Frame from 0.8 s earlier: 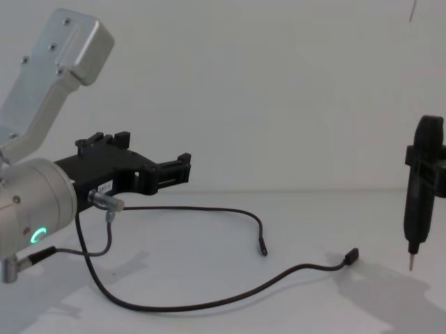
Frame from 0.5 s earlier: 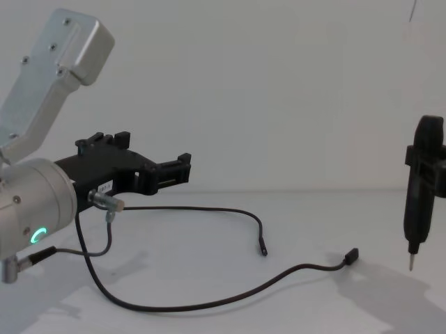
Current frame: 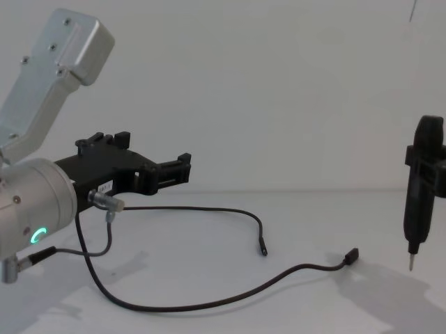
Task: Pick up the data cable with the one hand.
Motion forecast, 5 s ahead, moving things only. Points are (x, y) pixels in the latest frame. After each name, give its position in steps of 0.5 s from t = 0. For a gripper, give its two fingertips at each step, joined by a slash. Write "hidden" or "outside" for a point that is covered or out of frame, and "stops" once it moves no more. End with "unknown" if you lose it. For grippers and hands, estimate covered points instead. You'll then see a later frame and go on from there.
black data cable: (202, 262) (202, 262) (202, 262) (202, 262) (202, 262) (202, 262) (202, 262) (201, 261) (197, 259) (194, 257) (186, 251)
black voltage tester pen: (422, 185) (422, 185) (422, 185) (422, 185) (422, 185) (422, 185) (422, 185) (422, 185) (421, 184) (419, 183) (411, 161)
left gripper: (188, 168)/(128, 141) (194, 171)/(137, 143) (222, 195)/(168, 165) (249, 218)/(199, 187) (276, 242)/(232, 211) (305, 268)/(269, 246) (316, 280)/(288, 258) (308, 276)/(300, 267) (302, 270)/(296, 263) (297, 264)/(292, 258) (285, 248)/(280, 243)
right gripper: (423, 163)/(409, 155) (423, 163)/(409, 155) (423, 163)/(409, 155) (423, 163)/(409, 155) (423, 163)/(409, 155) (423, 163)/(409, 155) (423, 163)/(409, 155) (423, 163)/(409, 155) (421, 161)/(407, 154) (419, 160)/(406, 153) (411, 138)/(399, 131)

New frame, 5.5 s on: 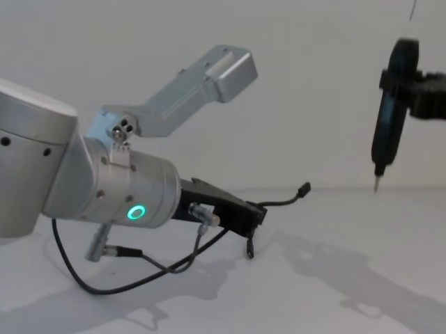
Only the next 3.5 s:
black data cable: (171, 239) (174, 235) (177, 231) (179, 229) stops
black voltage tester pen: (394, 109) (392, 85) (389, 60) (387, 62) (386, 70) (382, 74) (379, 78) (375, 81)
left gripper: (263, 216)/(259, 211) (268, 207)/(262, 202) (273, 199)/(266, 194) (276, 197)/(269, 191) (280, 195)/(273, 189) stops
right gripper: (393, 84)/(383, 79) (394, 54)/(384, 49) (394, 24)/(385, 20) (392, 29)/(383, 24) (389, 43)/(381, 38) (385, 48)/(377, 44) (381, 52)/(373, 48) (377, 56)/(369, 52)

